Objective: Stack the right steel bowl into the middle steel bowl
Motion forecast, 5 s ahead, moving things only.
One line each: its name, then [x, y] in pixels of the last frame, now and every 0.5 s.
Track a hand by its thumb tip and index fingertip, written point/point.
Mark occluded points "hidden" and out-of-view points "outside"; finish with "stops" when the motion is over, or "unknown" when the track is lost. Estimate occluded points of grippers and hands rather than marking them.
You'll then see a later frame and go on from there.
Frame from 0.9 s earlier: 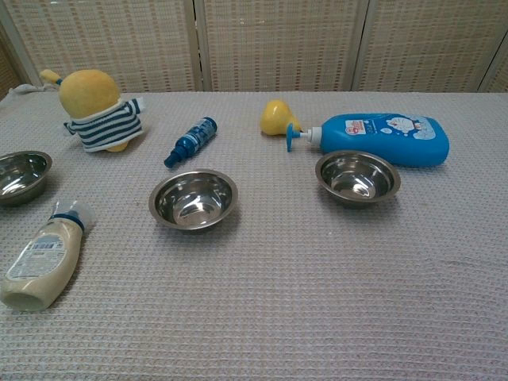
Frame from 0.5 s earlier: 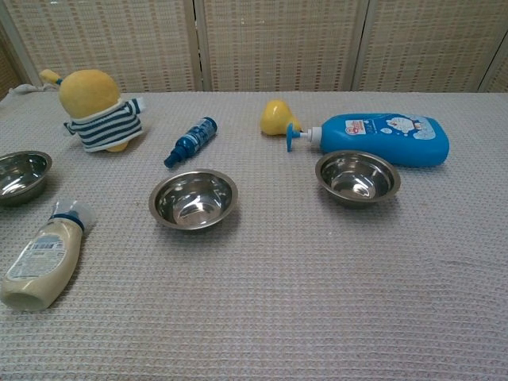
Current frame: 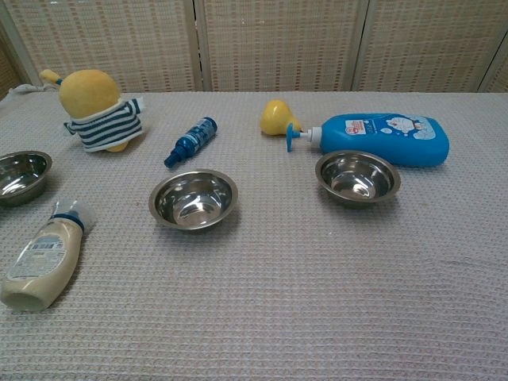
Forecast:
steel bowl: [13, 178] [13, 178] [29, 171] [103, 155] [214, 186] [197, 194] [192, 205] stops
steel bowl: [358, 179] [358, 179] [358, 179] [358, 179] [358, 179] [358, 179] [358, 179] [358, 179] [360, 180] [314, 152] [217, 174]
left robot hand: outside outside outside [76, 169]/[81, 159] [183, 199]/[190, 190] [167, 201]/[194, 176] [109, 234]/[152, 175] [69, 212]/[110, 150] [51, 199]/[90, 137] [29, 187]/[66, 121] [0, 172]/[35, 103]
right robot hand: outside outside outside outside outside outside [506, 211]/[460, 135] [406, 221]/[375, 184] [371, 207]/[367, 198] [329, 187]/[331, 179] [239, 203]/[230, 186]

